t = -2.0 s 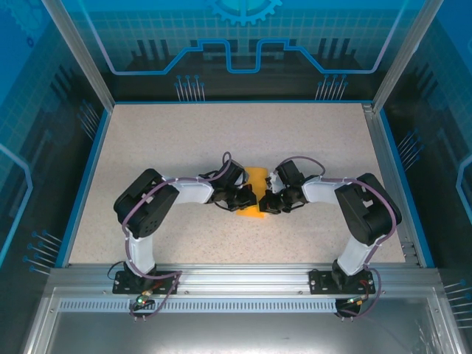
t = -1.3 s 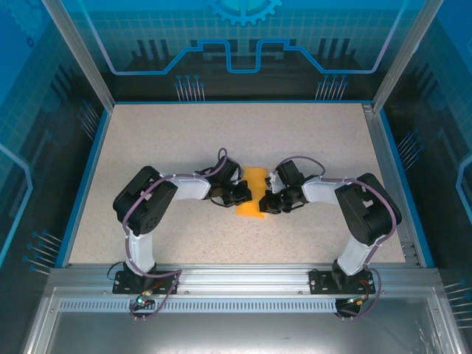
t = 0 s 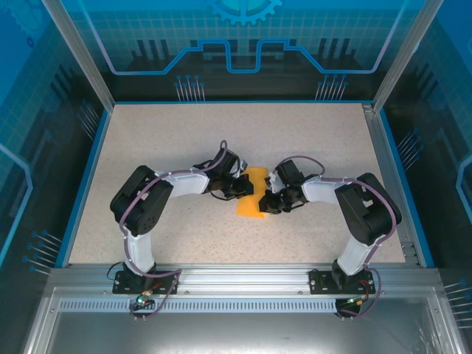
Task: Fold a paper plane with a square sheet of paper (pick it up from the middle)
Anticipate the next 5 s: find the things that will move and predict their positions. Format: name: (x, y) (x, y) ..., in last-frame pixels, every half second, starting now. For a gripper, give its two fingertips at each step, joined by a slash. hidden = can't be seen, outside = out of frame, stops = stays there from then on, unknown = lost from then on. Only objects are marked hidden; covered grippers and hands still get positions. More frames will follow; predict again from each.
orange paper: (253, 192) (253, 192) (253, 192) (253, 192) (253, 192) (253, 192) (253, 192) (253, 192) (252, 192) (251, 191) (255, 181)
robot's left gripper: (253, 194)/(253, 194) (251, 198)/(251, 198) (251, 198)/(251, 198) (251, 198)/(251, 198) (250, 198)/(252, 197) (250, 197)/(251, 196) (249, 198)/(250, 197) (249, 197)/(250, 197) (247, 197)/(248, 197) (246, 195)/(249, 194) (227, 185)/(231, 184)
robot's right gripper: (260, 211)/(260, 211) (257, 210)/(258, 210) (259, 216)/(260, 216) (266, 216)/(268, 216) (263, 200)/(269, 203) (262, 200)/(267, 203) (261, 199)/(266, 202) (260, 198)/(265, 200) (257, 196)/(262, 198) (257, 196)/(260, 198) (261, 186)/(262, 186)

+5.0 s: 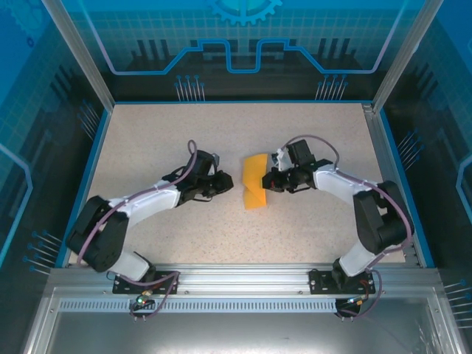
orange paper: (255, 181) (272, 185) (267, 192) (259, 197) (258, 197) stops
robot's left gripper: (228, 185)/(231, 184) (197, 180)/(202, 177) (179, 186)/(187, 181) (221, 166)/(229, 160) (245, 177)/(251, 173) (245, 182)/(251, 178) (243, 180)/(249, 176) (242, 169)/(250, 165) (245, 188)/(253, 185) (243, 191)/(250, 189) (242, 192)/(249, 190)
robot's right gripper: (261, 187)/(261, 187) (290, 176)/(290, 176) (243, 201)/(256, 197) (258, 195)/(261, 197) (251, 204)/(253, 205) (251, 214)/(253, 214) (243, 216)/(245, 216) (272, 199)/(280, 203) (268, 213)/(277, 216) (265, 212)/(273, 215) (264, 212)/(273, 215)

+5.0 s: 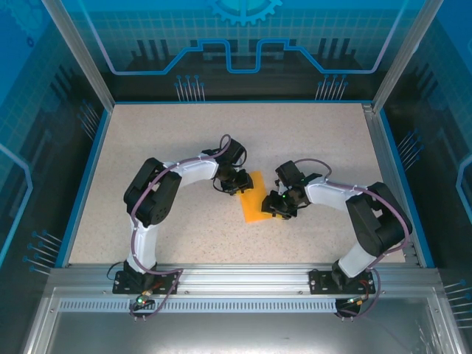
robot's left gripper: (242, 192)/(249, 190) (242, 192)/(249, 190) (242, 192)/(249, 190) (242, 192)/(250, 190) (242, 192)/(250, 190) (242, 192)/(250, 190) (244, 186)/(254, 183) (237, 188)/(251, 185) (245, 206)/(259, 208) (250, 209)/(266, 219) (254, 208)/(266, 217)
robot's right gripper: (264, 212)/(273, 215) (266, 209)/(276, 212) (265, 212)/(274, 215) (261, 211)/(270, 214) (256, 199)/(265, 203) (260, 196)/(264, 198) (261, 199)/(261, 199) stops

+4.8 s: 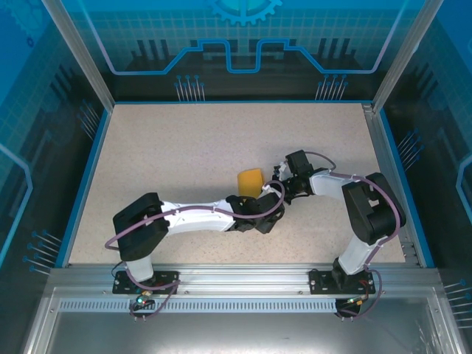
robot's left gripper: (254, 209)/(269, 219) (255, 209)/(261, 213) (254, 209)/(255, 209) (250, 201)/(250, 202) (249, 204)/(250, 204) (245, 205)/(247, 206) (243, 202)/(245, 203) stops
robot's right gripper: (259, 197)/(260, 198) (259, 195)/(260, 196) (261, 194)/(264, 197) (272, 187)/(275, 189) (257, 184)/(258, 185) stops

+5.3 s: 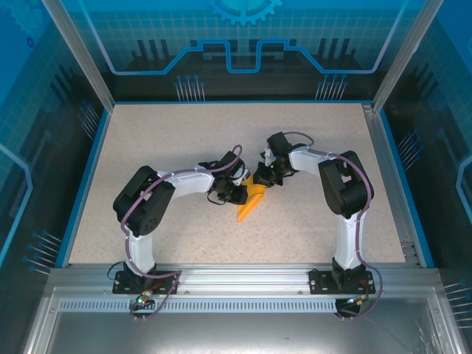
robot's right gripper: (255, 185)/(256, 186) (255, 185)/(256, 186) (255, 185)/(256, 186) (255, 185)/(256, 186) (255, 185)/(256, 185) (254, 184)/(256, 185) (263, 191)/(263, 191) (239, 217)/(239, 217) stops

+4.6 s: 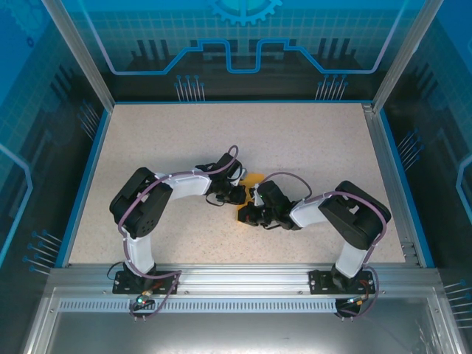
robot's right gripper: (237, 218)/(237, 218) (240, 214)/(240, 214) (241, 214)/(241, 214) (245, 207)/(245, 207) (246, 209)/(246, 209) (250, 198)/(250, 198) (253, 203)/(253, 203) (257, 195)/(257, 195) (258, 198)/(258, 198) (261, 191)/(261, 191) (263, 195)/(263, 195)

